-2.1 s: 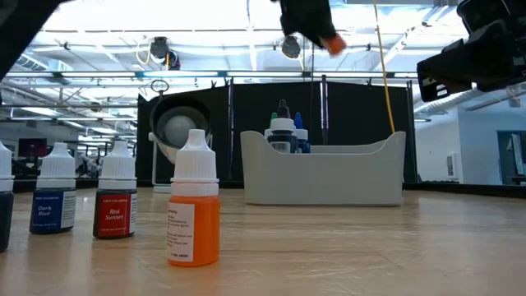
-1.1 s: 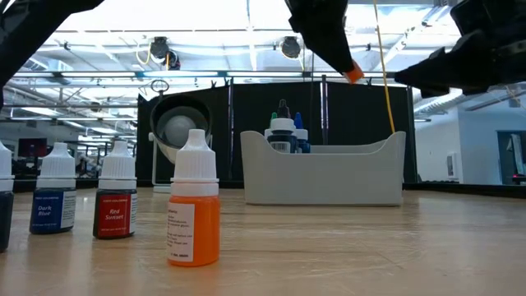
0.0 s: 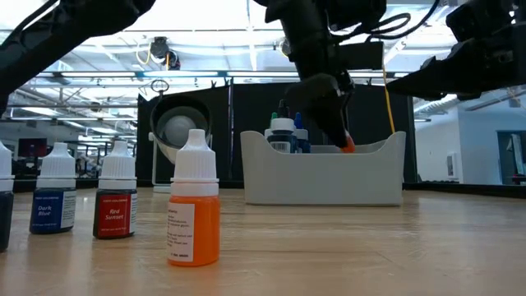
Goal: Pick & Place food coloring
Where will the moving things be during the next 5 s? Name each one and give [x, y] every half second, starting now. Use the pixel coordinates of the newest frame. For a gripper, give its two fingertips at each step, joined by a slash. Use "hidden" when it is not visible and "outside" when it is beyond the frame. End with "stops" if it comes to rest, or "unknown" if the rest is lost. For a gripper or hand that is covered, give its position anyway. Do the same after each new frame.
small orange food coloring bottle: [344, 140] [343, 154] hidden hidden hidden hidden hidden hidden hidden hidden hidden
robot's left gripper: [343, 137]/[341, 140] [344, 151]/[341, 154] [344, 157]/[340, 160] [345, 158]/[341, 161] [346, 158]/[342, 161] [354, 155]/[349, 159] [347, 69]/[336, 71] outside outside [150, 36]/[149, 36] outside
robot's right gripper: [392, 80]/[383, 85] [392, 81]/[383, 87] [392, 82]/[384, 87] [392, 82]/[384, 87] [392, 82]/[384, 87] [392, 82]/[384, 88] [393, 82]/[384, 87] [395, 86]/[387, 92] [407, 72]/[396, 80] [405, 73]/[397, 77] [399, 25]/[398, 25]

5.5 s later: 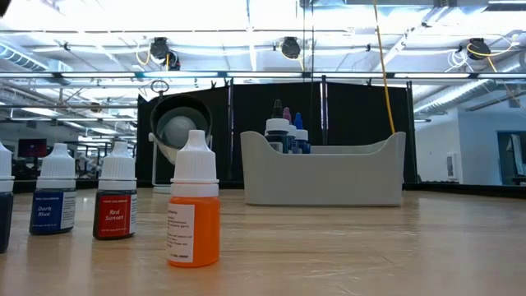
small orange food coloring bottle: [194, 201] [194, 201] [194, 201] [194, 201] [194, 201] [194, 201] [194, 201] [194, 201] [194, 201] [206, 189] [255, 127]
robot's left gripper: outside [108, 25]/[107, 25] [113, 61]/[112, 60] [120, 63]/[118, 61] [120, 62]/[119, 61] [122, 57]/[118, 55] stops
robot's right gripper: outside outside outside outside/[127, 44] [197, 137]/[184, 158] [136, 135]/[140, 155] [191, 220]/[177, 203] [162, 195]/[155, 186] [159, 193]/[157, 188] [162, 192]/[161, 190] outside/[211, 4]

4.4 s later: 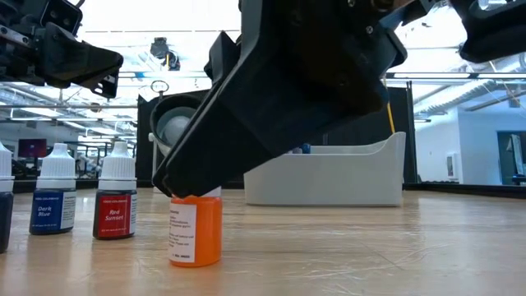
small orange food coloring bottle: [196, 201] [245, 140] [294, 78] [329, 93] [337, 126] hidden hidden hidden hidden [342, 148] [342, 151]
large black-tipped bottle: hidden hidden [277, 151] [277, 151] [277, 151] [277, 151] [277, 151] [278, 151] [285, 151] [289, 151] [289, 151]
robot's left gripper: [122, 57]/[118, 55] [122, 57]/[118, 55] [121, 62]/[118, 60] [120, 71]/[116, 69] [120, 68]/[117, 66] [120, 67]/[117, 65] [121, 65]/[117, 63] [122, 46]/[119, 44] stops
robot's right gripper: [162, 192]/[161, 190] [190, 49]/[188, 58] [283, 5]/[284, 7] [312, 92]/[313, 93] [324, 119]/[325, 120] [324, 155]/[326, 156] [323, 160]/[325, 160] [326, 163]/[328, 164] [333, 168]/[336, 168] [334, 153]/[336, 153] [332, 157]/[335, 158]

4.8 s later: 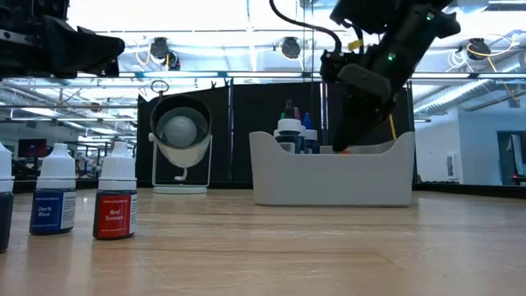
robot's left gripper: [123, 41]/[119, 40] [122, 42]/[119, 41] [123, 43]/[119, 42] [122, 44]/[118, 42] [122, 42]/[119, 41] [137, 70]/[135, 68] [126, 101]/[126, 100] [57, 51]/[52, 48] outside outside outside
robot's right gripper: [332, 152]/[334, 152] [330, 161]/[333, 161] [334, 180]/[339, 179] [328, 145]/[336, 147] [370, 84]/[370, 84] [413, 73]/[413, 73] [415, 76]/[415, 76] [414, 72]/[414, 72] [415, 82]/[415, 82] stops

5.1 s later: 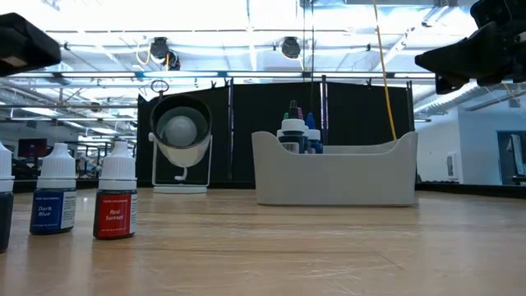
small dark food coloring bottle: hidden hidden hidden hidden hidden hidden [174, 2] hidden [336, 30] [353, 57] [358, 118]
robot's left gripper: outside outside outside outside outside outside [158, 8]/outside outside [333, 28]/[333, 23] [352, 59]/[352, 57] [359, 121]/[359, 123]
robot's right gripper: [415, 78]/[414, 78] [414, 77]/[414, 77] [414, 77]/[414, 77] [414, 74]/[414, 74] [414, 73]/[414, 73] [414, 73]/[414, 73] [414, 73]/[414, 73] [414, 72]/[414, 72] [413, 70]/[413, 71] [412, 66]/[412, 66] [414, 84]/[414, 84]

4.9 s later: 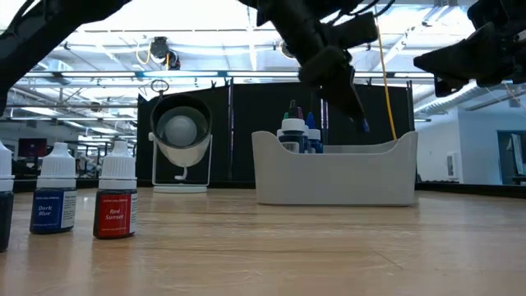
robot's left gripper: [359, 113]/[358, 114] [357, 153]/[356, 156] [360, 154]/[358, 157] [361, 154]/[359, 158] [365, 152]/[360, 158] [312, 20]/[302, 21] outside [123, 29]/[123, 29] [135, 78]/[134, 77] [127, 70]/[127, 70] [118, 61]/[111, 57]
robot's right gripper: [413, 80]/[413, 80] [414, 87]/[414, 87] [414, 86]/[413, 86] [414, 86]/[414, 86] [414, 86]/[414, 86] [414, 86]/[414, 86] [414, 85]/[413, 85] [413, 85]/[413, 85] [406, 99]/[406, 99] [395, 75]/[395, 75] outside

